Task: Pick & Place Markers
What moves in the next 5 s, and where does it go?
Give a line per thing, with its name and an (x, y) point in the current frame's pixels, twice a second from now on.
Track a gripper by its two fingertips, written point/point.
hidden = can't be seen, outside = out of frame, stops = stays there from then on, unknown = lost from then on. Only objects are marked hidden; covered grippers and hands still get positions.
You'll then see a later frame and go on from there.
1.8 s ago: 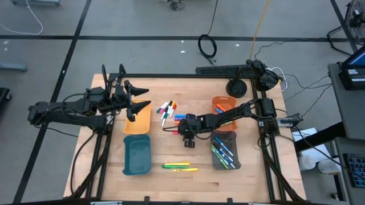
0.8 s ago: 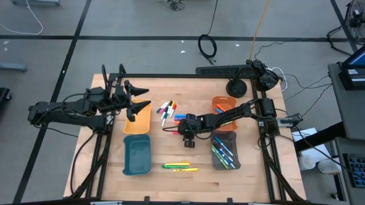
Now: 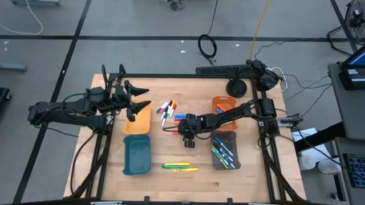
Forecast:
pink highlighter: (184, 133) (184, 133) (184, 135) (185, 137) (192, 131) (206, 120) (217, 113) (223, 110) stops
robot's right gripper: (184, 134)/(184, 131) (184, 134)/(184, 131) (182, 136)/(182, 133) (184, 137)/(184, 135) (189, 134)/(189, 131) (205, 121)/(206, 118) (218, 111)/(219, 109) (223, 108)/(224, 107) stops

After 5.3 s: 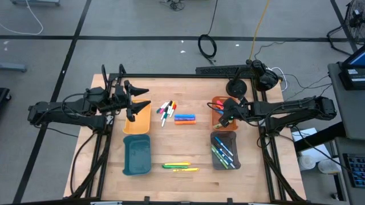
pink highlighter: (224, 109) (222, 118) stops
orange highlighter: (185, 122) (185, 122) (185, 122) (185, 122) (185, 122) (185, 122) (187, 126) (188, 127) stops
robot's right gripper: (223, 108)/(225, 106) (222, 109)/(225, 105) (212, 111)/(214, 106) (202, 119)/(203, 114) (189, 128)/(190, 121) (181, 127)/(181, 120) (184, 128)/(184, 121) (188, 129)/(188, 124) (189, 132)/(190, 126) stops

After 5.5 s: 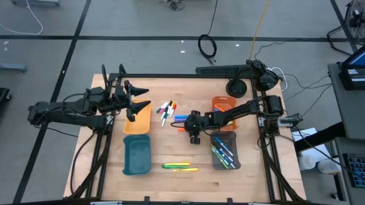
orange highlighter: (188, 130) (188, 130) (188, 130) (188, 130) (189, 131) (189, 133) (190, 136) (191, 136) (201, 129) (216, 111) (225, 106)
robot's right gripper: (190, 131)/(190, 128) (190, 131)/(190, 128) (190, 132)/(190, 130) (190, 132)/(189, 130) (190, 132)/(189, 130) (189, 132)/(189, 130) (188, 135)/(187, 133) (188, 137)/(188, 135) (197, 132)/(196, 129) (211, 111)/(212, 109) (223, 105)/(224, 104)

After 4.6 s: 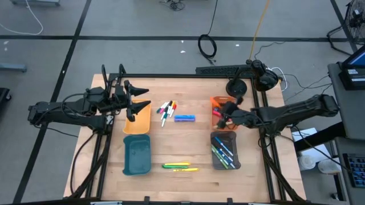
orange highlighter: (219, 106) (227, 106) (227, 107) (225, 108) (224, 110) stops
robot's right gripper: (216, 106)/(217, 104) (224, 106)/(226, 105) (225, 108)/(227, 107) (222, 108)/(224, 107) (222, 108)/(224, 107) (221, 108)/(223, 106) (219, 107)/(221, 105) (215, 109)/(217, 106) (213, 113)/(214, 109) (209, 128)/(209, 124) (203, 128)/(203, 123)

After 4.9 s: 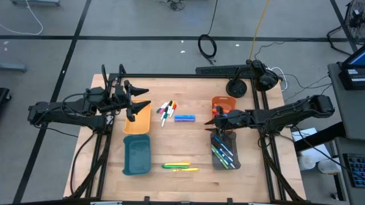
purple highlighter: (185, 120) (185, 120) (185, 120) (185, 120) (185, 120) (185, 121) (185, 123) (185, 126) (184, 129) (184, 132) (184, 133)
robot's right gripper: (205, 128)/(204, 124) (195, 123)/(196, 119) (181, 120)/(182, 113) (181, 119)/(182, 113) (181, 121)/(182, 115) (181, 119)/(182, 113) (181, 124)/(181, 118) (184, 128)/(185, 122) (185, 136)/(185, 130) (181, 137)/(181, 131) (183, 137)/(183, 132)

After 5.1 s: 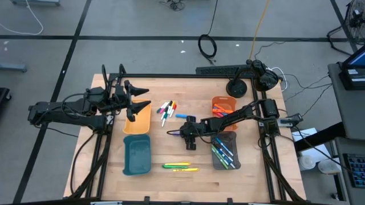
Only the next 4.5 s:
purple highlighter: (184, 133) (184, 134) (184, 135) (184, 135) (184, 136) (184, 136) (190, 132) (197, 128) (209, 120) (221, 113)
robot's right gripper: (183, 137)/(183, 132) (183, 136)/(183, 133) (181, 137)/(181, 135) (181, 137)/(181, 135) (181, 137)/(181, 135) (181, 137)/(181, 134) (181, 137)/(181, 135) (193, 131)/(193, 128) (205, 122)/(205, 120) (220, 112)/(222, 110)

